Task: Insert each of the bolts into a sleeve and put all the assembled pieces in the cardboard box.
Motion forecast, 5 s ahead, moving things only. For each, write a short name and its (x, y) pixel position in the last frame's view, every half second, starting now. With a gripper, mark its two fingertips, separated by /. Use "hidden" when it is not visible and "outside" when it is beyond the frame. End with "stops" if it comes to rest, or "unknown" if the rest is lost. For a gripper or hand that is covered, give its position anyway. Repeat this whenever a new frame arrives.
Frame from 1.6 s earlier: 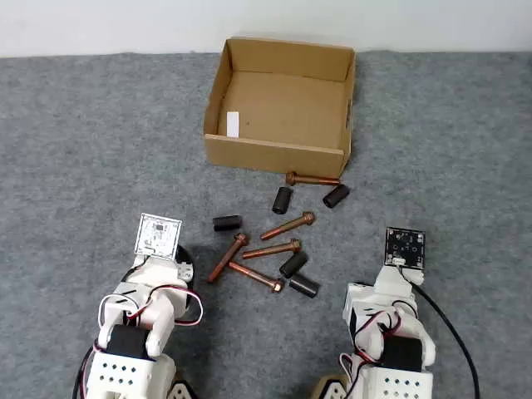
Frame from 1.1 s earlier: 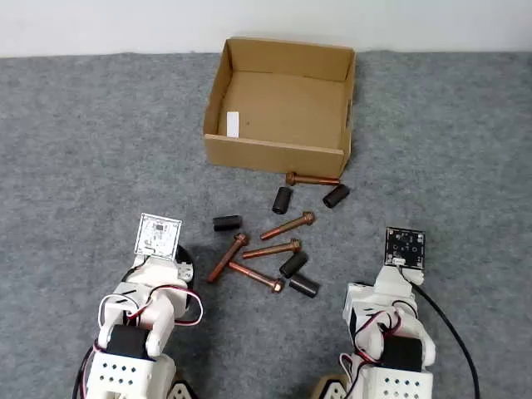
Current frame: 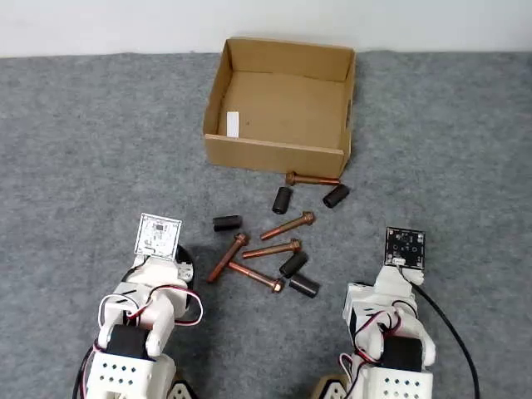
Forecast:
black sleeve: (336, 196) (336, 196) (336, 196) (336, 196) (336, 196) hidden hidden hidden (336, 196) (341, 199) (355, 200)
right gripper: (373, 301)/(380, 303) (359, 301)/(366, 302) (348, 293)/(355, 293) (343, 255)/(351, 254) (330, 207)/(343, 207) (322, 197)/(339, 203) (314, 188)/(336, 198) (319, 189)/(342, 202) (327, 192)/(347, 205) (334, 194)/(351, 206) (348, 195)/(362, 206)

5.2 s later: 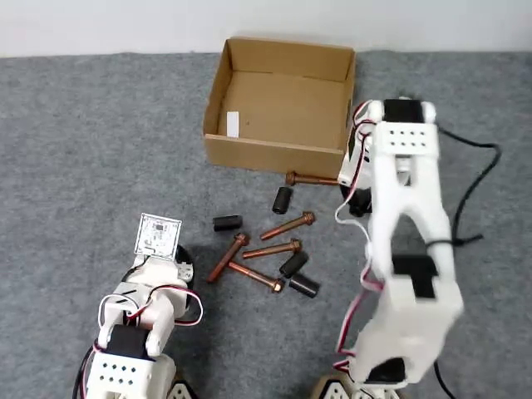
black sleeve: (361, 199) hidden hidden hidden (415, 279) (416, 278) (416, 278) (416, 278) (417, 277) (402, 274) (352, 268)
copper bolt: (228, 258) (228, 258) (228, 258) (228, 258) (228, 258) (228, 258) (228, 258) (228, 258) (224, 252) (212, 239) (207, 228)
left gripper: (172, 258)/(178, 259) (172, 258)/(178, 259) (173, 258)/(179, 259) (189, 253)/(196, 256) (205, 248)/(214, 253) (221, 241)/(240, 252) (223, 239)/(245, 252) (227, 243)/(241, 252) (226, 239)/(235, 245) (214, 224)/(224, 230) (201, 213)/(214, 218)
right gripper: (353, 195)/(367, 204) (374, 248)/(389, 258) (411, 291)/(426, 303) (408, 283)/(424, 295) (405, 274)/(422, 287) (407, 271)/(423, 283) (407, 271)/(423, 283) (407, 271)/(423, 283) (407, 271)/(423, 283) (392, 269)/(410, 279) (341, 268)/(361, 270)

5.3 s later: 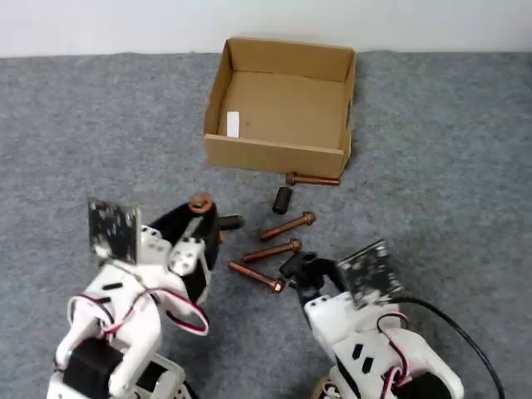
black sleeve: (309, 267) (293, 268) (282, 270) (280, 271) (281, 271) (285, 268) (302, 242) (320, 215) (307, 122) (303, 87) hidden
copper bolt: (209, 219) (239, 230) (259, 241) (265, 253) (273, 265) (284, 266) (302, 238) (321, 211) (308, 119) (303, 86) hidden
left gripper: (194, 205)/(212, 210) (221, 216)/(240, 220) (241, 229)/(260, 233) (250, 243)/(268, 249) (258, 252)/(279, 261) (252, 254)/(284, 266) (207, 255)/(226, 262) (161, 257)/(167, 258) stops
right gripper: (299, 272)/(318, 263) (283, 274)/(302, 262) (273, 276)/(291, 262) (271, 277)/(289, 263) (273, 278)/(290, 262) (277, 274)/(294, 257) (293, 243)/(312, 234) (308, 212)/(330, 211) (296, 122)/(317, 121) (297, 111)/(315, 110) (301, 141)/(323, 140)

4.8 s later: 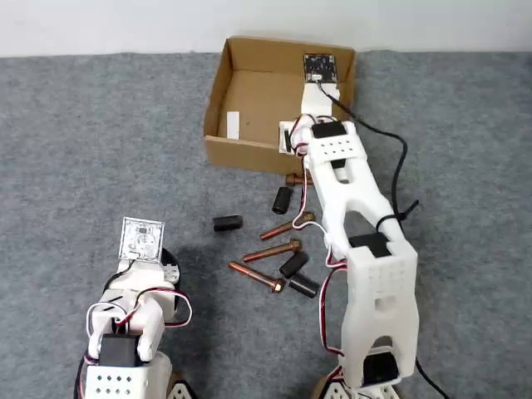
black sleeve: (282, 200) (282, 200) (282, 200) (282, 200) (282, 200) (282, 200) (292, 197) (308, 191) hidden (400, 254) (409, 258)
right gripper: (303, 144)/(320, 143) (296, 139)/(323, 138) (282, 147)/(308, 145) (268, 177)/(293, 176) (269, 197)/(294, 196) (273, 200)/(292, 200) (284, 197)/(301, 198) (299, 189)/(317, 192) (344, 224)/(362, 231) (383, 246)/(400, 256) (399, 252)/(417, 265)

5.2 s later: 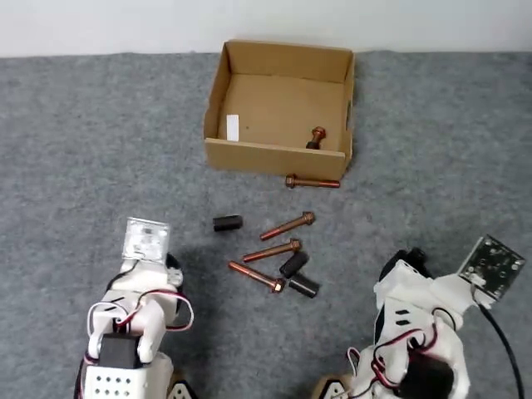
black sleeve: (414, 260) (414, 261) (414, 261) (414, 261) (414, 261) (414, 262) (414, 262) (414, 261) (415, 260) (399, 256) (369, 253)
copper bolt: (288, 226) (288, 226) (288, 226) (288, 226) (290, 230) (290, 231) (290, 236) hidden hidden (258, 239) (254, 244)
left gripper: (164, 261)/(170, 263) (191, 248)/(197, 250) (255, 230)/(262, 235) (280, 209)/(293, 221) (288, 210)/(300, 223) (295, 204)/(310, 219) (296, 224)/(305, 233) (300, 221)/(308, 229) (304, 213)/(312, 220) (274, 218)/(283, 225) (256, 228)/(267, 234)
right gripper: (403, 254)/(421, 267) (403, 255)/(421, 268) (403, 255)/(421, 268) (403, 255)/(421, 268) (403, 255)/(421, 268) (403, 256)/(421, 268) (403, 256)/(421, 268) (403, 255)/(422, 267) (404, 254)/(422, 266) (387, 251)/(407, 262) (358, 251)/(379, 258)

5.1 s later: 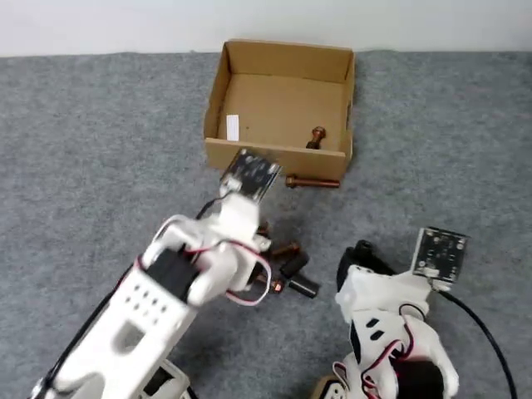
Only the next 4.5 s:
black sleeve: (362, 253) (318, 263) (286, 273) (263, 283) (260, 281) (260, 280) (259, 280) (262, 280) (270, 270) (279, 260)
copper bolt: (254, 245) (245, 249) (232, 243) (231, 244) (243, 251) (246, 253) (250, 270) (260, 275) (270, 265) (279, 257)
left gripper: (254, 230)/(265, 236) (239, 232)/(254, 238) (217, 227)/(235, 234) (214, 227)/(233, 233) (227, 234)/(245, 239) (231, 236)/(249, 242) (234, 258)/(255, 266) (233, 256)/(269, 271) (211, 239)/(250, 253) (194, 233)/(200, 235)
right gripper: (352, 251)/(372, 257) (307, 266)/(328, 263) (277, 279)/(296, 269) (254, 290)/(272, 277) (252, 288)/(269, 273) (251, 287)/(269, 273) (251, 287)/(268, 272) (253, 286)/(271, 271) (260, 275)/(279, 260) (269, 263)/(288, 250)

